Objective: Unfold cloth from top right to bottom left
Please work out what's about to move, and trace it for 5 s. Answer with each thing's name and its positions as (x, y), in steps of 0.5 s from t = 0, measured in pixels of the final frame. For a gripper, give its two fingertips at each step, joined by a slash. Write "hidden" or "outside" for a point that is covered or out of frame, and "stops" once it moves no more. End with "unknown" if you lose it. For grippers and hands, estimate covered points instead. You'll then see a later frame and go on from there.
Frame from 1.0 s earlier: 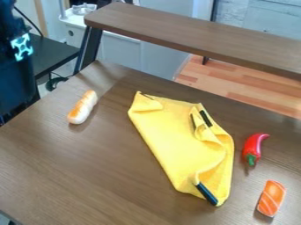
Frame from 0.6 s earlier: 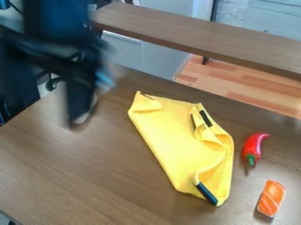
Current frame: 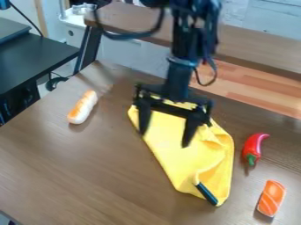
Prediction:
yellow cloth: (185, 144) (185, 144) (185, 144) (185, 144) (185, 144) (186, 146) (186, 148) (186, 150) (181, 153) (170, 156) (161, 157)
black robot gripper: (142, 135)/(184, 147) (161, 128)/(196, 132) (160, 124)/(194, 127) (160, 121)/(191, 121) (167, 124)/(197, 122) (171, 122)/(196, 121) (172, 120)/(188, 119) (172, 118)/(179, 118) (141, 124)/(147, 124) (100, 136)/(106, 135) (77, 147)/(84, 147)

